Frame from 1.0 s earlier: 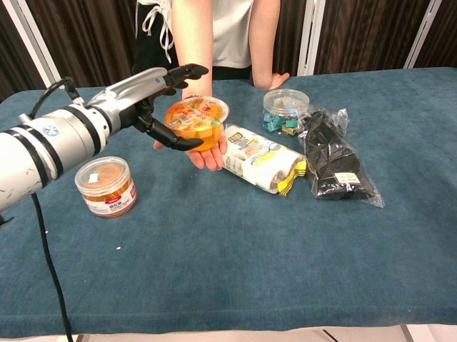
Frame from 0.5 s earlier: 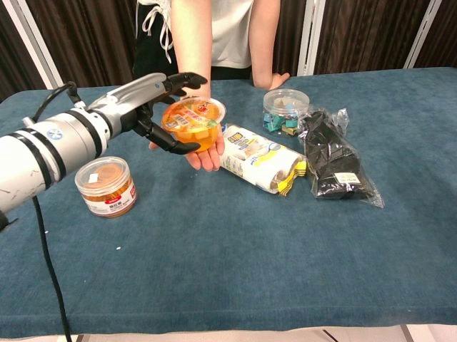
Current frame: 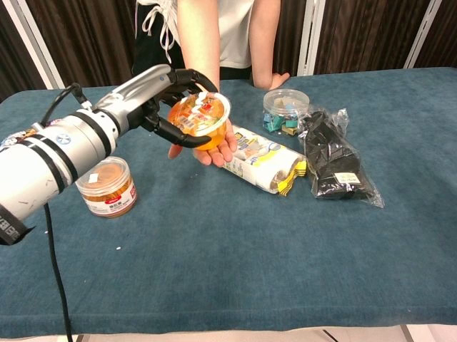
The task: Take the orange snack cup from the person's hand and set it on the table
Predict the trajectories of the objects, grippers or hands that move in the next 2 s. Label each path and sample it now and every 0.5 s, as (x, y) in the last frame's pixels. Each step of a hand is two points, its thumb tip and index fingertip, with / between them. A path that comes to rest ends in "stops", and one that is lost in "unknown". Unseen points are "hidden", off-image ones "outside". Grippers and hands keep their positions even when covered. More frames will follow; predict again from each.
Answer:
orange jelly snack cup: (200, 121) (170, 76) (1, 135) (3, 194) (3, 206)
robot hand: (211, 139)/(217, 92) (182, 99)/(191, 41) (4, 157)/(16, 105) (10, 218)/(20, 156) outside
human hand on the left: (171, 157)/(207, 164) (158, 152)/(194, 157) (158, 150)/(199, 158) (155, 147)/(197, 156) (155, 145)/(198, 155)

